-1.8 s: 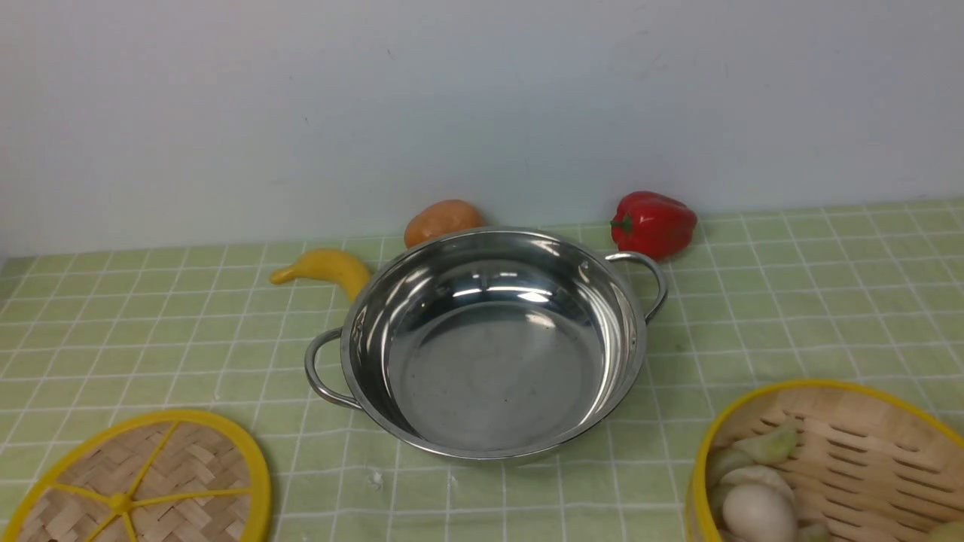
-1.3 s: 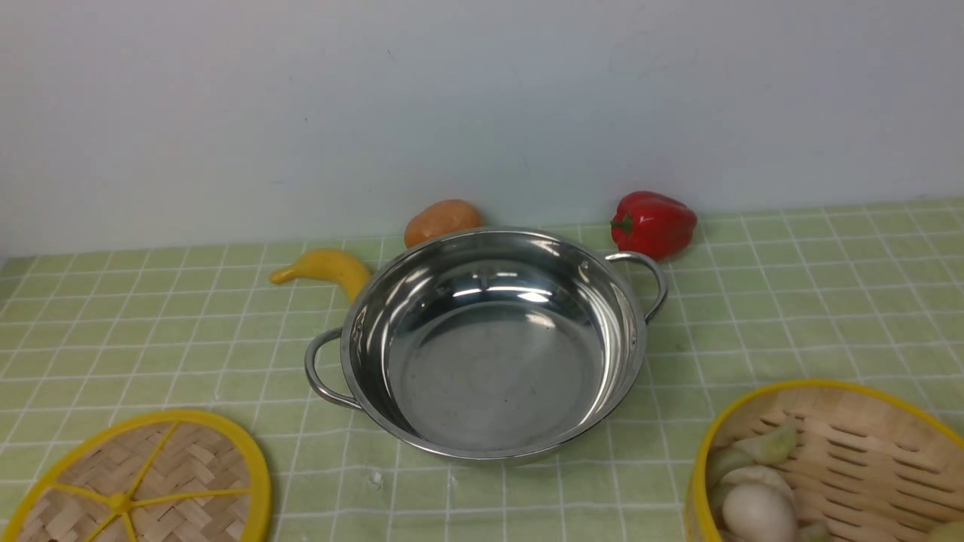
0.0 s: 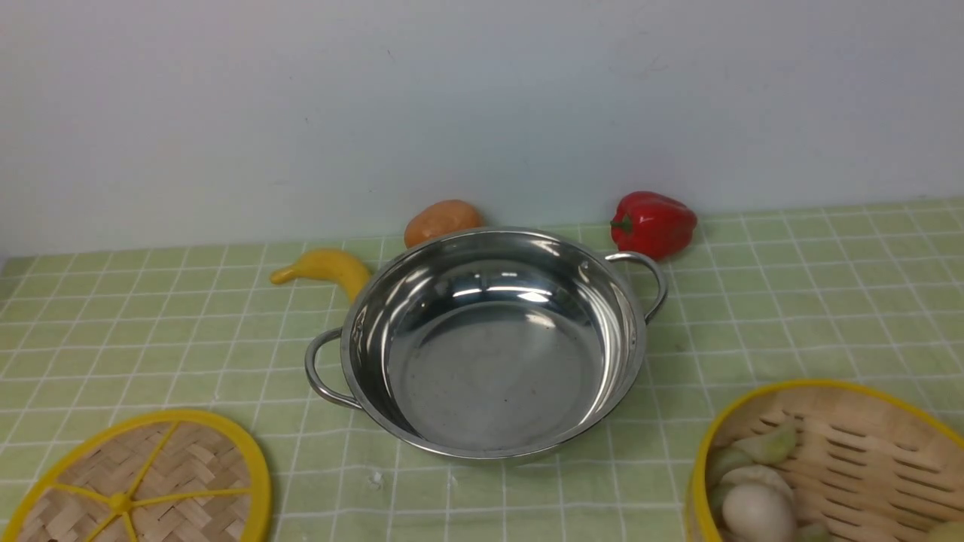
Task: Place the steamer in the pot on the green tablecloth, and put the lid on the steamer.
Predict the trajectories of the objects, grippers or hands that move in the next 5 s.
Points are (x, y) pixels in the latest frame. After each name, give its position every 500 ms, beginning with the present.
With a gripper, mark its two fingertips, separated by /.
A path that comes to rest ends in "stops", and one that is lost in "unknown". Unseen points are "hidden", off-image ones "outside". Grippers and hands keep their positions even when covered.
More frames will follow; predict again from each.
bamboo steamer with buns and dumplings: (846, 503) (846, 503) (846, 503) (846, 503) (848, 503) (836, 431) (719, 280) (548, 243) (499, 316) (498, 327) (496, 336)
robot's right gripper: outside outside outside outside outside outside (686, 361)/(690, 352) (490, 352)/(492, 344) (486, 405)/(488, 398) (478, 434)/(480, 427) (472, 444)/(481, 412)

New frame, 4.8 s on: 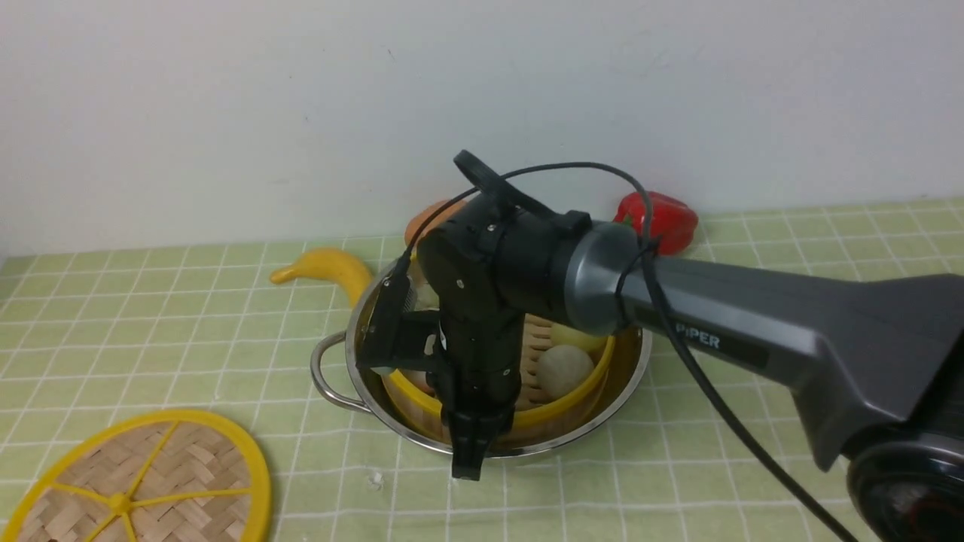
robot's left gripper: outside outside outside outside outside outside outside outside outside outside outside/(6, 477)
robot's right gripper: (477, 437)/(480, 427) (452, 404)/(473, 351) (517, 167)/(517, 167) (518, 100)/(519, 100) (798, 290)/(802, 288) outside outside outside outside stops

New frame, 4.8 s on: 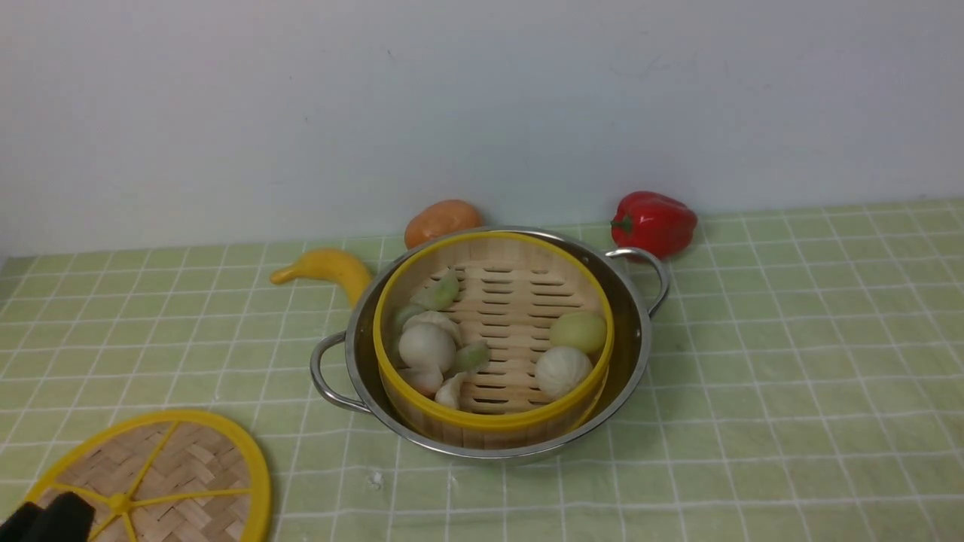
woven lid with yellow rim: (131, 510) (131, 510) (131, 510) (131, 510) (131, 510) (131, 507) (184, 256) (439, 277) (483, 301) (485, 310) (491, 317)
robot's left gripper: (46, 515)/(81, 508) outside outside/(7, 506) (75, 495)/(114, 495) (100, 502)/(136, 501) (109, 495)/(128, 495) (163, 221)/(178, 231) (423, 230)/(424, 248) (469, 268)/(469, 284) (474, 265)/(474, 281) (483, 274)/(483, 290)

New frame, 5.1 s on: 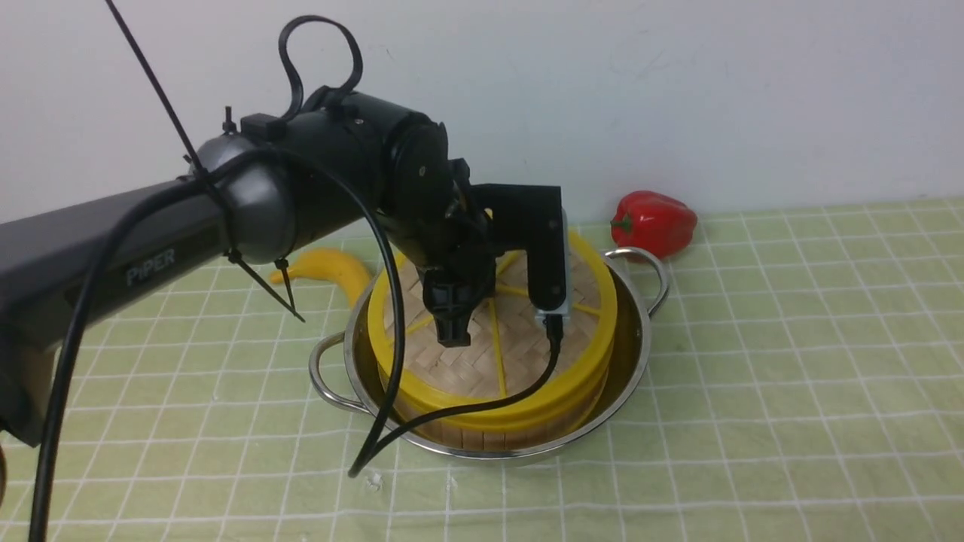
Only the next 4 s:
robot's left gripper: (484, 276)/(484, 291) (494, 273)/(494, 289) (480, 222)/(489, 278) outside (228, 55)/(230, 56) outside outside outside outside

